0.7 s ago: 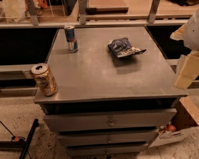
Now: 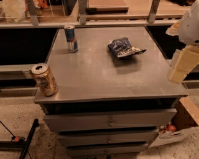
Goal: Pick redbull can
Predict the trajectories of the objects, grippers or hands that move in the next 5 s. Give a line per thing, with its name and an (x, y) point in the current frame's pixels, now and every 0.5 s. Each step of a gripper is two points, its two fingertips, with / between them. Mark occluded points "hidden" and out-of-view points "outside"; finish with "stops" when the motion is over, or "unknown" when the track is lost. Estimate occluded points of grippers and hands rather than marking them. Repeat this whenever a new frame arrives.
robot gripper: (172, 80)/(166, 33) (148, 64)/(152, 23) (124, 49)/(137, 14) (112, 42)/(122, 9) (111, 43)/(121, 10) (99, 42)/(110, 10) (87, 40)/(99, 11) (79, 41)/(92, 13) (73, 41)/(86, 16) (69, 40)/(81, 18) (66, 38)/(74, 21)

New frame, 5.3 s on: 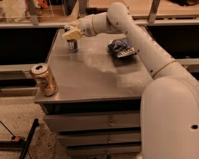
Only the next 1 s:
blue and silver Red Bull can: (71, 39) (71, 36) (71, 34)
robot gripper: (63, 36)/(69, 24) (63, 32)/(67, 22) (63, 28)/(66, 20)

